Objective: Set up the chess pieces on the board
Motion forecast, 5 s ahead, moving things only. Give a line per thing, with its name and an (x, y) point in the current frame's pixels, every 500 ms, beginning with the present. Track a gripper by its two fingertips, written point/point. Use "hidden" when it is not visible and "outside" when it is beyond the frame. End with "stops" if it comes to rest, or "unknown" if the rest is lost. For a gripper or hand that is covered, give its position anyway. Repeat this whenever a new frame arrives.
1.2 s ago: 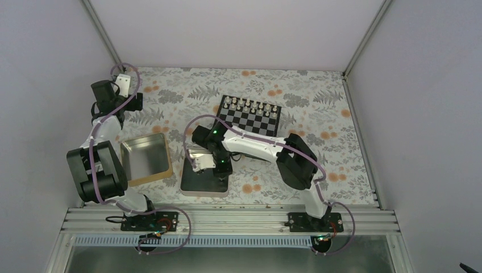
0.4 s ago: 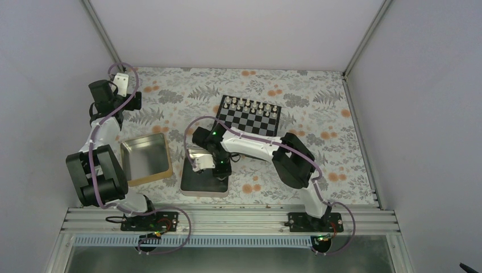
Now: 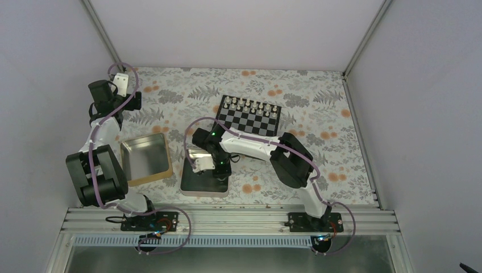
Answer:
robot's right gripper: (222, 180)/(221, 173) (222, 180)/(221, 173) (221, 181)/(221, 173) (221, 181)/(221, 173) (221, 181)/(221, 174) (222, 180)/(222, 177) (215, 158)/(215, 155) (221, 172)/(220, 163) (220, 176)/(219, 167) (219, 176)/(218, 168) (219, 176)/(219, 173)

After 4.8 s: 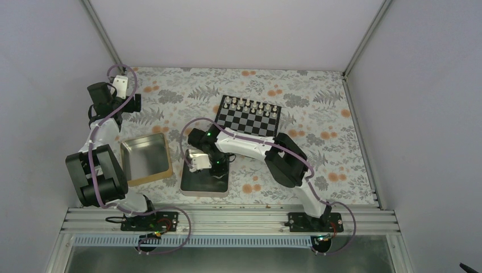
black chess pawn: (219, 176) hidden hidden hidden hidden hidden hidden hidden (217, 135) stops
robot's left gripper: (116, 91)/(140, 95) (116, 91)/(140, 95) (115, 91)/(139, 95) (114, 92)/(138, 95) (115, 93)/(139, 96) (115, 93)/(139, 96) (115, 93)/(139, 96) (115, 93)/(139, 96) (110, 81)/(134, 85) stops
robot's right gripper: (219, 177)/(219, 170) (219, 174)/(219, 172) (218, 141)/(218, 139) (216, 137)/(216, 135) (216, 141)/(216, 139) (214, 141)/(214, 139) (214, 143)/(214, 139) (213, 140)/(213, 131) (226, 98)/(235, 75) (248, 79)/(263, 60) (246, 79)/(261, 60)

